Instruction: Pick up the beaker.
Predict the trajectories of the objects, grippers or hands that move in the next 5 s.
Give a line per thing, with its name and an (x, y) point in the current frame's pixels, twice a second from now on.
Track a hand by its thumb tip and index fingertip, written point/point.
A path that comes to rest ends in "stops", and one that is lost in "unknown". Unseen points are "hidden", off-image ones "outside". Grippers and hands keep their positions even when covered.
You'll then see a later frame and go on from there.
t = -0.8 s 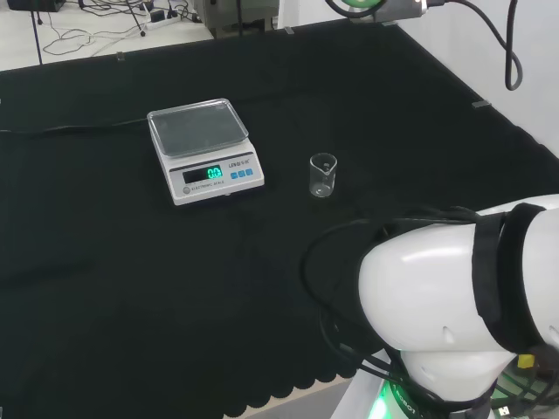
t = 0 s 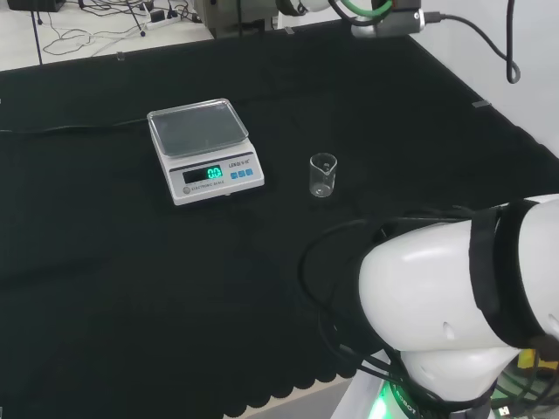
white five-fingered robot hand: (354, 31)/(285, 10) (373, 58)/(310, 36) (393, 84)/(336, 63) (398, 102)/(345, 83) (380, 107)/(330, 91) (363, 112)/(314, 99) (353, 120)/(305, 108) (352, 124)/(306, 112) (350, 131)/(304, 120) (346, 143)/(302, 134) (347, 149)/(305, 143)

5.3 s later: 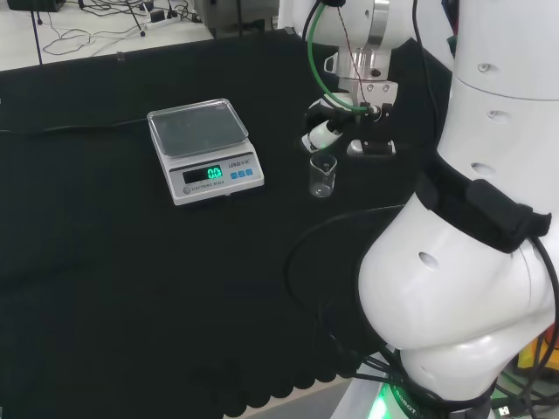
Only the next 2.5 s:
small clear glass beaker: (322, 175) (322, 175) (322, 175) (324, 174) (327, 167) (327, 156)
white five-fingered robot hand: (348, 150)/(307, 148) (348, 158)/(308, 163) (348, 163)/(311, 171) (346, 165)/(317, 174) (345, 159)/(320, 168) (346, 148)/(320, 157)

